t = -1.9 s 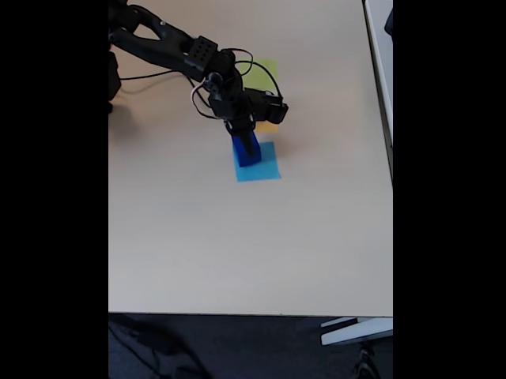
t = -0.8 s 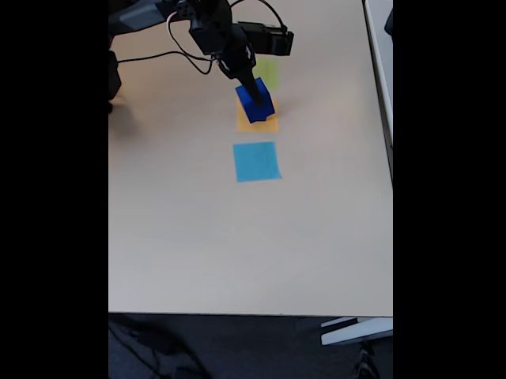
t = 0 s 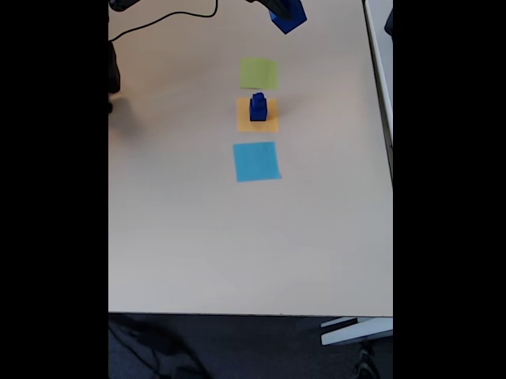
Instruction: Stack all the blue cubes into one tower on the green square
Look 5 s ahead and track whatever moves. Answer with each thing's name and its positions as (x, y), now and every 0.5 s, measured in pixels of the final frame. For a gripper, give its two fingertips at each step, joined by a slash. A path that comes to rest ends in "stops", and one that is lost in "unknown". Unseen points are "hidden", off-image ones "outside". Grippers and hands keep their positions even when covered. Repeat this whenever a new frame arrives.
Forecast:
large blue cube: (288, 14) (273, 37) (265, 53) (264, 65) stops
gripper: outside/(289, 17) (274, 30)/(276, 45) (266, 44)/(267, 59) (267, 56)/(268, 70) (265, 59)/(265, 73) (262, 59)/(263, 73) (261, 58)/(262, 72) (261, 57)/(262, 74) (263, 53)/(267, 77) (272, 50)/(279, 77) (306, 33)/(325, 52)

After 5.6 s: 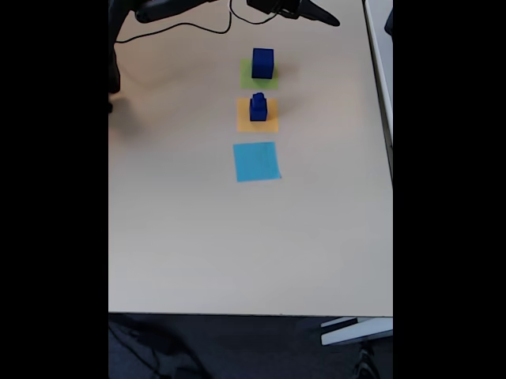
gripper: (319, 18)/(340, 27) (288, 55)/(296, 77) (277, 54)/(286, 76) (277, 66)/(286, 88) (271, 72)/(278, 93) (266, 74)/(273, 94) (261, 83)/(268, 101) (259, 88)/(265, 105) (259, 90)/(264, 104) stops

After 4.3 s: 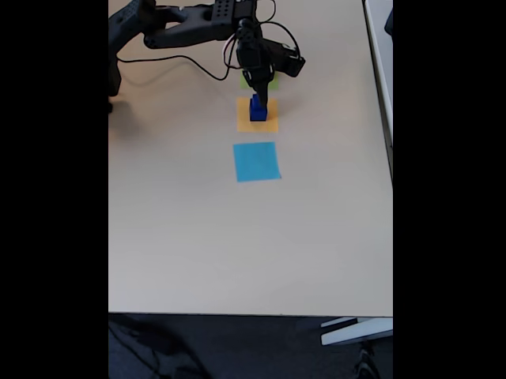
gripper: (259, 92)/(263, 105) (259, 94)/(264, 107) (260, 91)/(265, 102) (260, 91)/(265, 101) (260, 91)/(264, 100) (260, 91)/(264, 99) (260, 91)/(262, 98) (260, 91)/(261, 94) (260, 91)/(261, 93) (270, 75)/(271, 77) (272, 47)/(272, 49)

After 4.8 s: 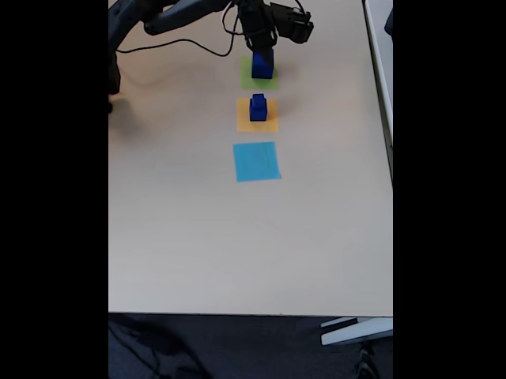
gripper: (273, 56)/(273, 58) (266, 49)/(266, 51) (264, 51)/(264, 53) (271, 49)/(272, 51) (269, 51)/(269, 53) (267, 52)/(268, 55) (272, 51)/(273, 60) (306, 36)/(312, 46) (292, 72)/(295, 84) (290, 68)/(293, 80) (280, 73)/(282, 90)

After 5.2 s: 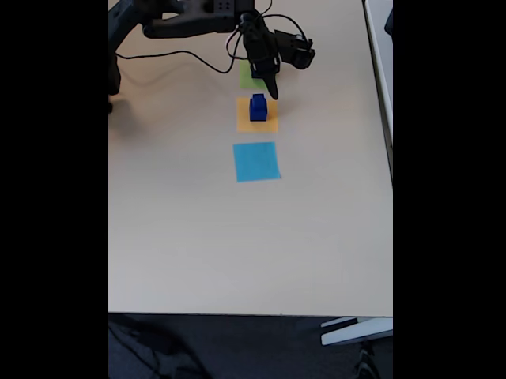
small blue cube: (259, 101) (259, 101) (259, 101) (259, 101) (259, 101) (259, 101) (258, 100) (258, 99) (265, 94) (262, 117) (261, 138)
gripper: (275, 82)/(277, 99) (269, 89)/(271, 105) (264, 89)/(266, 105) (261, 93)/(263, 108) (259, 94)/(262, 109) (259, 95)/(261, 110) (259, 96)/(260, 105) (259, 96)/(260, 102) (266, 89)/(268, 95) (263, 115)/(264, 121) (263, 135)/(264, 142)

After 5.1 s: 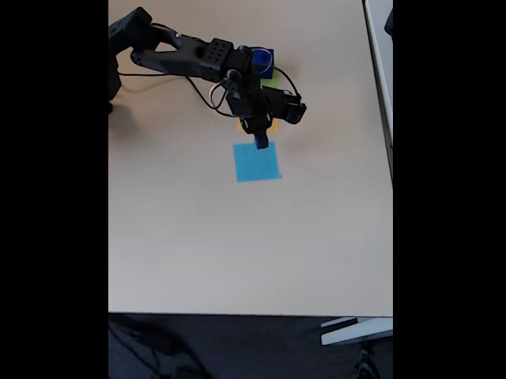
small blue cube: (261, 141) (259, 149) (257, 155) stops
gripper: (263, 137)/(264, 143) (257, 147)/(259, 154) (259, 151)/(260, 157) (259, 151)/(261, 157) (259, 151)/(261, 158) (259, 151)/(261, 159) (264, 149)/(267, 164) (311, 80)/(322, 94) (310, 4)/(320, 18) (277, 24)/(278, 42) (270, 43)/(272, 60)

